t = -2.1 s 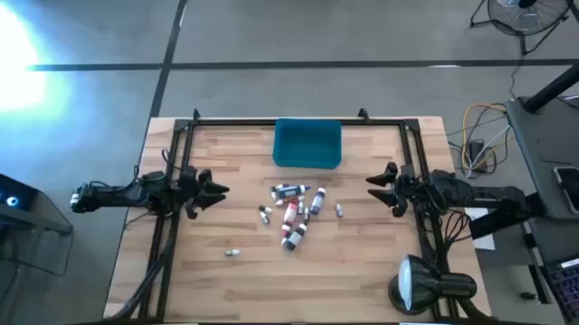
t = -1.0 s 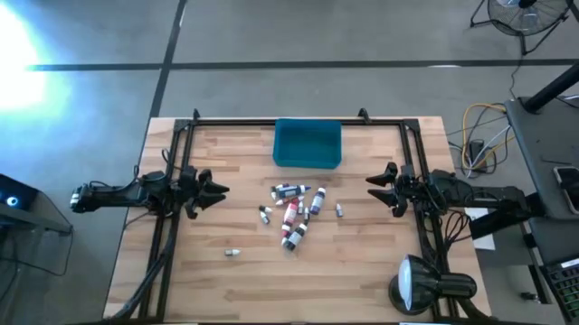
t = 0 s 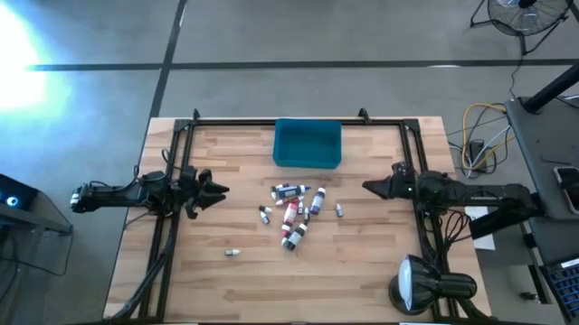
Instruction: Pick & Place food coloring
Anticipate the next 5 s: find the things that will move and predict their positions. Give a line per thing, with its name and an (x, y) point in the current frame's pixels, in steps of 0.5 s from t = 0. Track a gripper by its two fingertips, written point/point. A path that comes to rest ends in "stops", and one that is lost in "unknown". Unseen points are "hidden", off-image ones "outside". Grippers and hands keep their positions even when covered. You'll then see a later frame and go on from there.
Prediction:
robot's right gripper: (363, 184)/(362, 186) (355, 198)/(361, 202) (342, 206)/(352, 206) (335, 205)/(346, 203) (330, 209)/(341, 206) (337, 208)/(343, 206) (329, 200)/(331, 200) (331, 138)/(333, 137) (328, 145)/(330, 145) stops

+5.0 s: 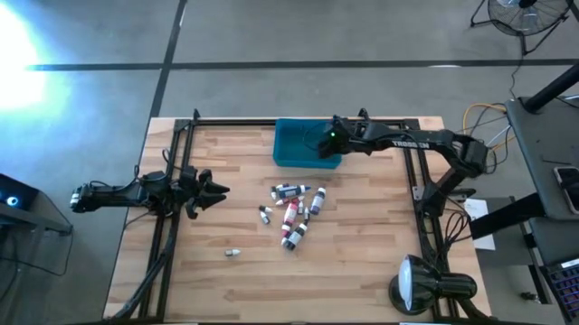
robot's left gripper: (230, 192)/(229, 197) (230, 192)/(229, 197) (228, 176)/(226, 175) (231, 189)/(230, 188) (220, 213)/(220, 218) (223, 229)/(224, 236) (237, 250)/(236, 257) (237, 251)/(238, 258) (236, 245)/(236, 247) (277, 166)/(277, 167) (290, 128)/(293, 131)
robot's right gripper: (331, 146)/(333, 146) (324, 148)/(335, 145) (329, 166)/(342, 163) (334, 188)/(347, 189) (327, 197)/(339, 195) (332, 200)/(343, 196) (334, 202)/(345, 196) (335, 201)/(345, 194) (330, 194)/(339, 187) (333, 158)/(343, 154) (337, 150)/(347, 147)

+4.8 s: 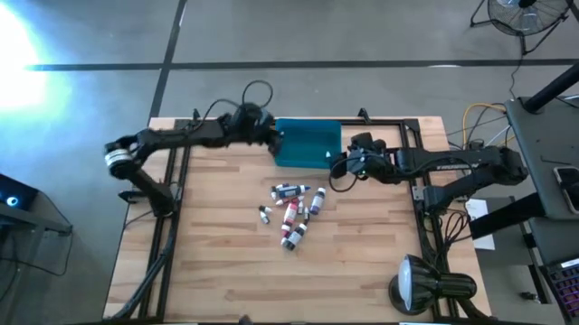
large purple food coloring bottle: (318, 201) (318, 201) (318, 201) (317, 201) (317, 202) (319, 202) (318, 191) (324, 143) hidden (318, 150) (318, 150)
robot's left gripper: (282, 133)/(283, 134) (286, 127)/(290, 134) (260, 150)/(265, 156) (243, 170)/(249, 175) (236, 177)/(241, 182) (237, 174)/(241, 181) (237, 174)/(241, 181) (235, 171)/(240, 178) (235, 171)/(240, 177) (247, 182)/(249, 189) (262, 202)/(262, 211)
robot's right gripper: (337, 151)/(347, 147) (336, 151)/(347, 148) (332, 167)/(342, 164) (320, 183)/(330, 181) (315, 192)/(325, 194) (319, 195)/(327, 197) (315, 176)/(321, 176) (318, 118)/(324, 117) (311, 141)/(319, 139) (313, 171)/(325, 162) (332, 197)/(344, 187)

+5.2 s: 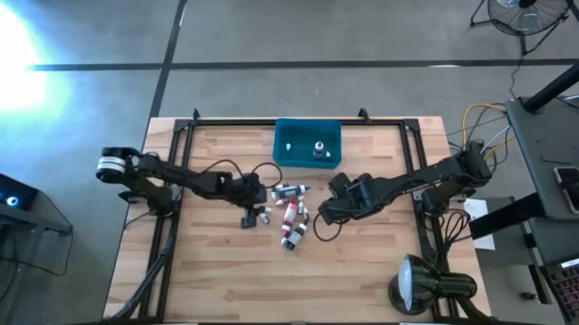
small dark dropper bottle: (265, 209) (265, 209) (268, 201) (287, 162) (287, 153) (287, 144) (287, 135) stops
small blue dropper bottle: (264, 218) (263, 218) (260, 228) stops
robot's left gripper: (268, 202)/(267, 211) (270, 209)/(268, 217) (269, 210)/(269, 212) (289, 155)/(289, 157) (288, 135)/(290, 142) (268, 153)/(271, 160) (256, 177)/(260, 182) stops
robot's right gripper: (332, 199)/(344, 190) (337, 204)/(349, 196) (338, 200)/(349, 195) (338, 189)/(350, 185) (336, 190)/(348, 186) (324, 202)/(329, 191) (308, 192)/(309, 180) (302, 192)/(302, 181) stops

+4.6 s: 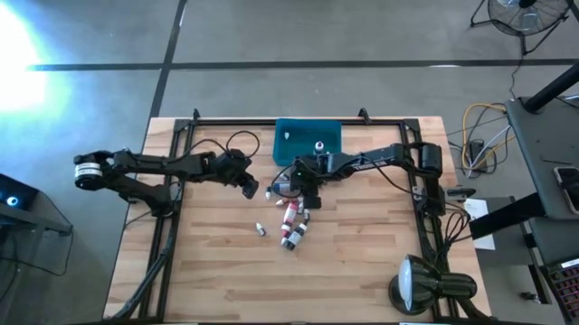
large blue food coloring bottle: (288, 188) (288, 188) (289, 189) (289, 189) (302, 187) (334, 201) (366, 229) (382, 241) (382, 241) stops
robot's right gripper: (301, 191)/(300, 183) (299, 193)/(299, 182) (297, 193)/(298, 184) (294, 194)/(295, 186) (306, 190)/(306, 185) (347, 207)/(350, 202) (375, 235)/(379, 231) (384, 245)/(389, 241) (381, 245)/(387, 240) (374, 241)/(383, 233) (376, 240)/(384, 230)

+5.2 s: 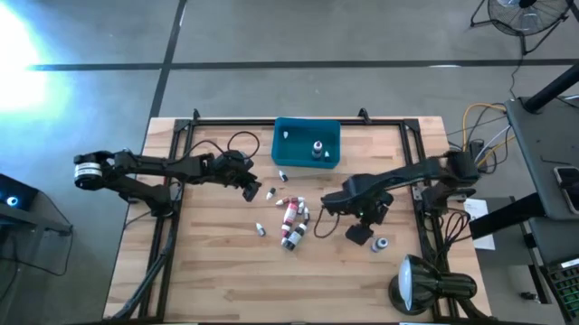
large blue food coloring bottle: (379, 245) hidden hidden hidden hidden hidden hidden (325, 135) (326, 137) stops
robot's right gripper: (372, 237)/(379, 226) (381, 246)/(391, 237) (381, 247)/(391, 239) (379, 246)/(387, 241) (380, 245)/(384, 243) (362, 183)/(366, 180) (346, 125)/(350, 122) (327, 134)/(330, 132) (324, 137)/(330, 133) (329, 112)/(337, 105) (344, 146)/(353, 140)

